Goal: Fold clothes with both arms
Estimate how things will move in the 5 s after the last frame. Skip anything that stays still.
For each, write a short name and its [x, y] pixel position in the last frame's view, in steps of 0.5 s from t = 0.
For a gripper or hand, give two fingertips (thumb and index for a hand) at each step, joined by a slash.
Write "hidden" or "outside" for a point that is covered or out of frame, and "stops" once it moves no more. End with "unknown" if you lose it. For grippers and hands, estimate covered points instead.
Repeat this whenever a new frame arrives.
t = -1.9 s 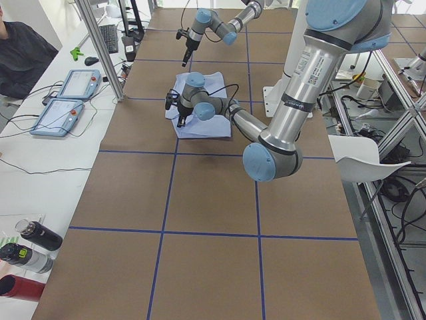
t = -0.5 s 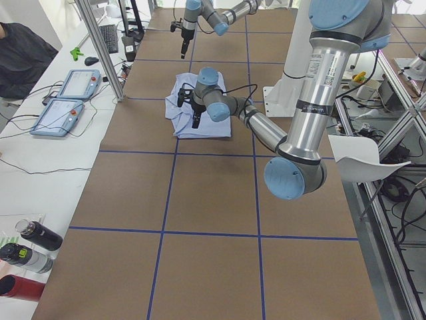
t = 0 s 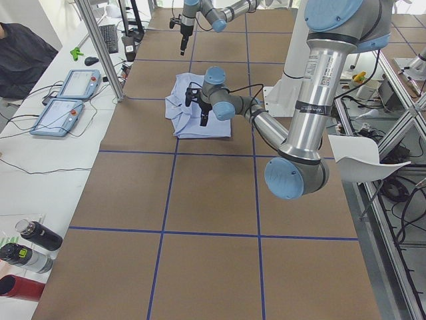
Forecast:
robot's left gripper: [204, 125]/[205, 110] [209, 124]/[211, 109] [210, 121]/[212, 107] [215, 127]/[218, 112] [220, 132]/[222, 117] [227, 135]/[229, 120] [227, 135]/[229, 121] [227, 138]/[228, 125] [226, 136]/[227, 129] [226, 133]/[226, 133] [203, 145]/[203, 145]

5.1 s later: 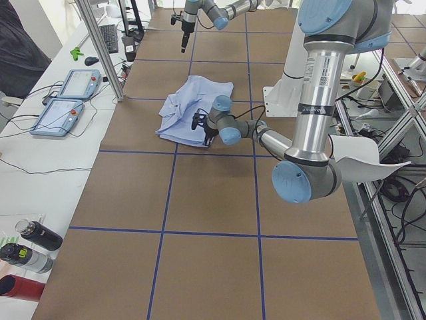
light blue shirt: [193, 111] [185, 114] [178, 117] [176, 118] stops
robot's left gripper: [198, 146]/[198, 146] [156, 148]/[156, 148] [141, 139]/[141, 138] [142, 137]/[144, 133] [154, 133]/[161, 119] [165, 137]/[172, 122] [168, 138]/[174, 124] stops
robot's right gripper: [183, 52]/[185, 46] [183, 52]/[185, 46] [183, 52]/[185, 46] [184, 55]/[186, 49] [185, 65]/[188, 58] [184, 74]/[188, 67] [174, 86]/[177, 78] [170, 95]/[168, 86] [173, 101]/[170, 94] [174, 101]/[172, 97] [172, 98]/[172, 98]

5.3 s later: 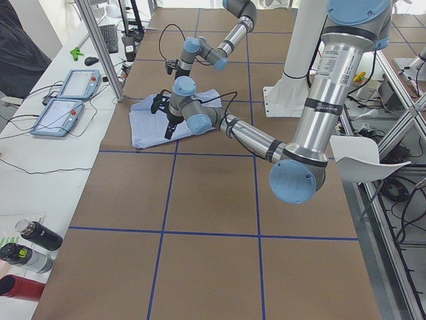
human hand on the left: outside outside outside outside outside outside outside outside [33, 32]/[34, 39] [24, 67]/[27, 73] [17, 98]/[20, 103]
robot's right gripper: [176, 94]/[176, 94] [178, 89]/[178, 87] [189, 82]/[190, 75] [203, 87]/[209, 81] [210, 93]/[216, 88] [211, 95]/[217, 90] [212, 96]/[217, 91] [213, 96]/[216, 92] [211, 96]/[214, 92] [211, 93]/[212, 93] [213, 87]/[213, 87]

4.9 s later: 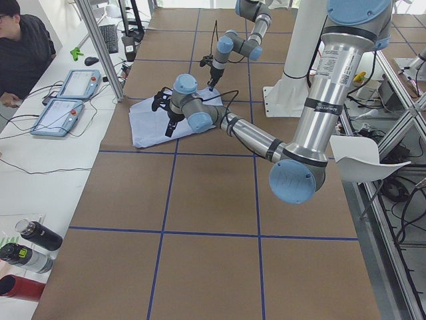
light blue shirt: [174, 117] [194, 108] [196, 106] [196, 105] [197, 105] [198, 105] [198, 105] [198, 105] [198, 105] [200, 103] [203, 102]
human hand on the left: [17, 98]/[20, 103] [17, 98]/[20, 103] [21, 72]/[24, 77] [24, 43]/[29, 47] [25, 18]/[31, 22] [14, 17]/[19, 21] outside outside outside outside outside
robot's left gripper: [169, 136]/[175, 121] [170, 133]/[177, 118] [194, 120]/[198, 104] [228, 114]/[224, 98] [239, 119]/[233, 105] [244, 118]/[238, 105] [247, 118]/[241, 105] [249, 118]/[243, 105] [248, 119]/[243, 107] [246, 116]/[243, 108] [244, 106]/[244, 106]
robot's right gripper: [212, 89]/[212, 88] [227, 79]/[227, 79] [233, 79]/[233, 79] [232, 78]/[232, 78] stops

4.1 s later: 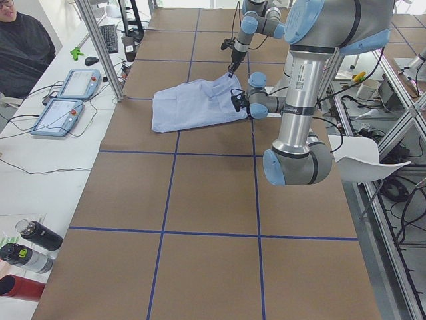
light blue shirt: [198, 105] [201, 103] [203, 101] [206, 99] [203, 100] [200, 101] [197, 102] [195, 103] [192, 104] stops
human hand on the left: outside outside outside [9, 95]/[11, 105] [9, 95]/[11, 105] [9, 95]/[10, 105] [9, 95]/[10, 105] [8, 95]/[9, 105] [7, 95]/[9, 105] [15, 90]/[18, 99] [51, 67]/[56, 72]
robot's left gripper: [248, 119]/[243, 108] [245, 113]/[244, 110] [244, 103]/[244, 103] [252, 86]/[251, 86] [243, 88]/[242, 88] [214, 90]/[214, 90] [193, 94]/[193, 93] [176, 105]/[176, 105] [169, 117]/[170, 116] [169, 117]/[169, 116] [166, 116]/[168, 107]
robot's right gripper: [230, 77]/[230, 77] [230, 77]/[230, 77] [230, 76]/[230, 76] [240, 65]/[240, 65] [239, 63]/[239, 63] [218, 67]/[218, 66] [199, 69]/[199, 69] [185, 79]/[185, 79] [181, 85]/[181, 84] [180, 86]/[180, 86] [174, 82]/[177, 78]

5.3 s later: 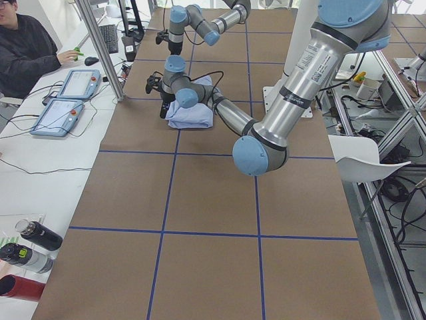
green-handled reacher stick: [85, 40] [85, 40] [85, 39] [84, 38] [83, 36] [81, 34] [80, 35] [79, 35] [65, 28] [48, 21] [23, 22]
human hand on the left: [75, 52]/[83, 54] [78, 52]/[84, 54] [78, 51]/[84, 54] [75, 49]/[81, 53] [72, 48]/[79, 52] [70, 47]/[76, 50] [67, 46]/[74, 50] [65, 46]/[71, 49] [60, 43]/[66, 42] [51, 38]/[58, 35] [29, 29]/[38, 27]
robot's left gripper: [163, 118]/[168, 104] [148, 131]/[159, 119] [135, 170]/[152, 157] [160, 216]/[172, 196] [170, 226]/[180, 204] [188, 231]/[194, 207] [188, 227]/[194, 203] [188, 226]/[194, 203] [188, 227]/[194, 203] [188, 227]/[194, 204] [193, 230]/[198, 207]
robot's right gripper: [171, 72]/[176, 64] [183, 42]/[184, 34] [198, 18]/[196, 11] [214, 10]/[211, 4] [217, 9]/[216, 3] stops

